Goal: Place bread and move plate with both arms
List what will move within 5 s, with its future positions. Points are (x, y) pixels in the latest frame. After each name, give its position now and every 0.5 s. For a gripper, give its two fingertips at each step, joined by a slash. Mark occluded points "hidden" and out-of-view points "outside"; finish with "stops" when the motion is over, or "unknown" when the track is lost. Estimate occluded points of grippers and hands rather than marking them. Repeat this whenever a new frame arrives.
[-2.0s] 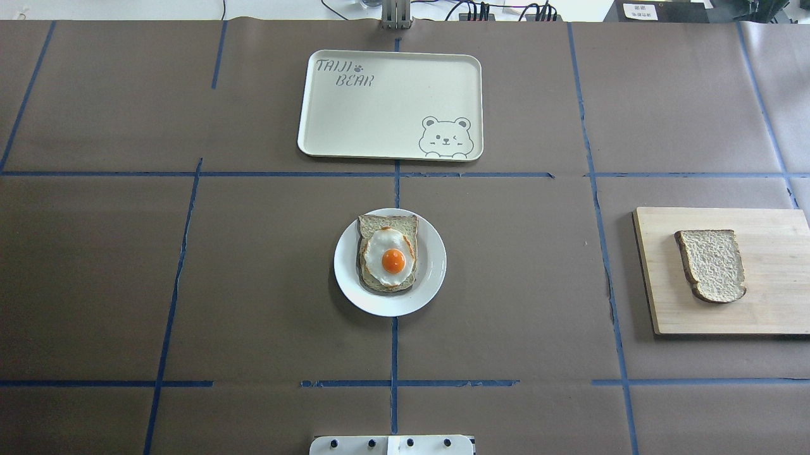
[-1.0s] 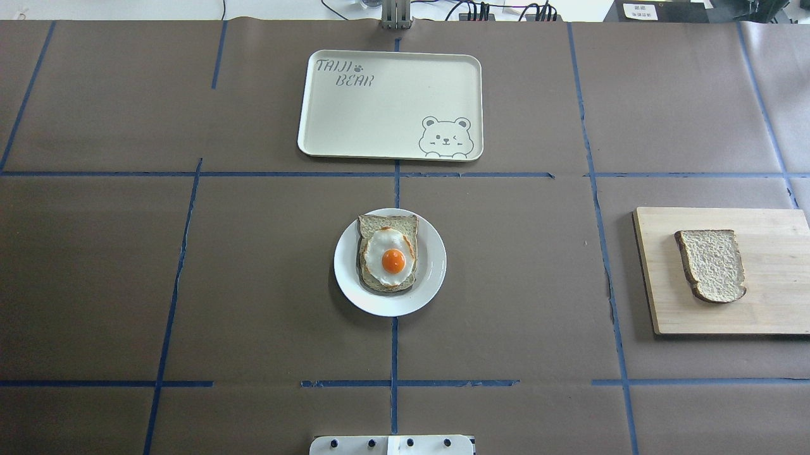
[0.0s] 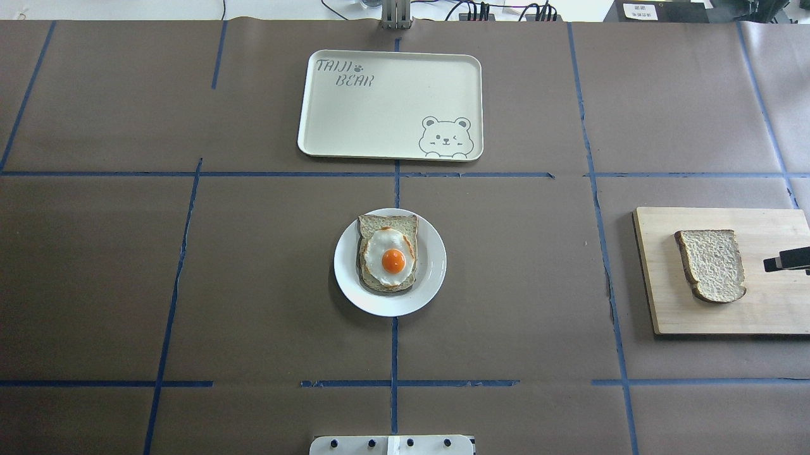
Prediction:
plain bread slice: (711, 265) (711, 265) (708, 266) (703, 267) (695, 269) (682, 270) (652, 258) (594, 222) (506, 202) (415, 216) (382, 225)
robot's right gripper: (766, 266)/(805, 268) (728, 273)/(763, 276) (717, 277)/(748, 280) (725, 278)/(734, 279) (725, 279)/(727, 279) (714, 282)/(716, 282) (692, 270)/(693, 270) (628, 229)/(629, 229) (530, 202)/(531, 202) (437, 224)/(438, 224) (400, 237)/(401, 238)

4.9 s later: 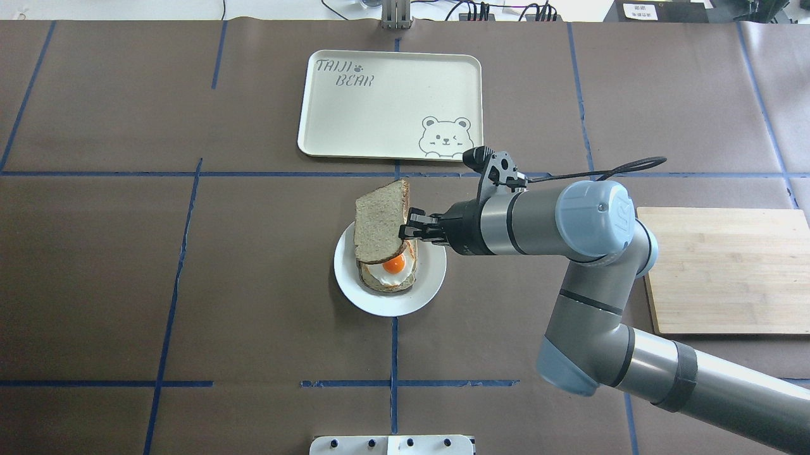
plain bread slice: (382, 222) (381, 233) (383, 241) stops
robot's left gripper: outside outside outside outside outside outside outside outside outside (58, 198)/(89, 200) (195, 217)/(229, 212)
robot's right gripper: (403, 233)/(404, 233) (401, 248)/(402, 249) (409, 254)/(410, 254) (413, 254)/(426, 258) (461, 210)/(501, 223) (558, 178)/(601, 184) (711, 196)/(752, 189) outside outside stops

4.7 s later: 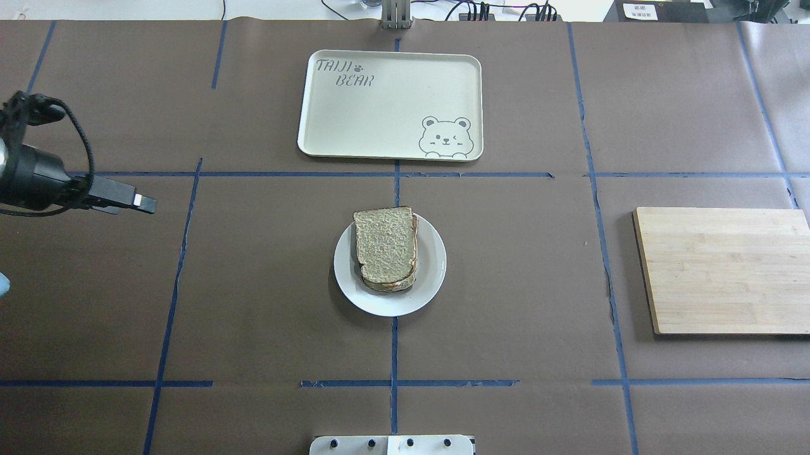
plain bread slice: (385, 245) (385, 245) (385, 245) (385, 245) (386, 245) (390, 244) (407, 250) (412, 248) (417, 225) (404, 154) (403, 94)
white round plate: (390, 262) (390, 262) (390, 262) (390, 262) (391, 262) (395, 262) (405, 260) (407, 257) (415, 236) (402, 169) (400, 107)
bread slice with fried egg: (387, 254) (387, 254) (387, 254) (387, 254) (388, 254) (393, 253) (402, 252) (406, 249) (411, 229) (397, 160) (394, 101)
robot's left gripper: (123, 207)/(157, 206) (255, 229)/(286, 222) (320, 252)/(350, 244) (331, 266)/(357, 259) (337, 267)/(359, 261) (345, 267)/(363, 261) (358, 263)/(361, 262) (363, 261)/(364, 261) (366, 241)/(367, 240) (357, 173)/(357, 172) (359, 108)/(360, 107)

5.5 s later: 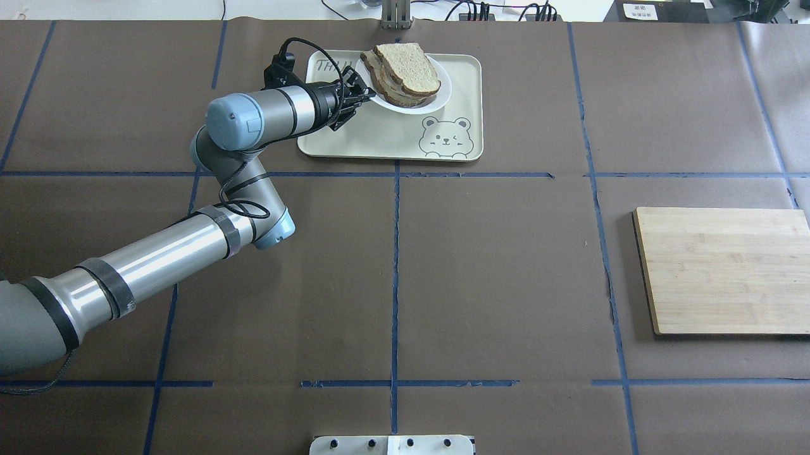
robot's left gripper: (372, 94)/(373, 92) (366, 107)/(377, 87) (347, 121)/(371, 87) (278, 128)/(320, 109) (141, 123)/(193, 136) outside outside outside outside outside outside

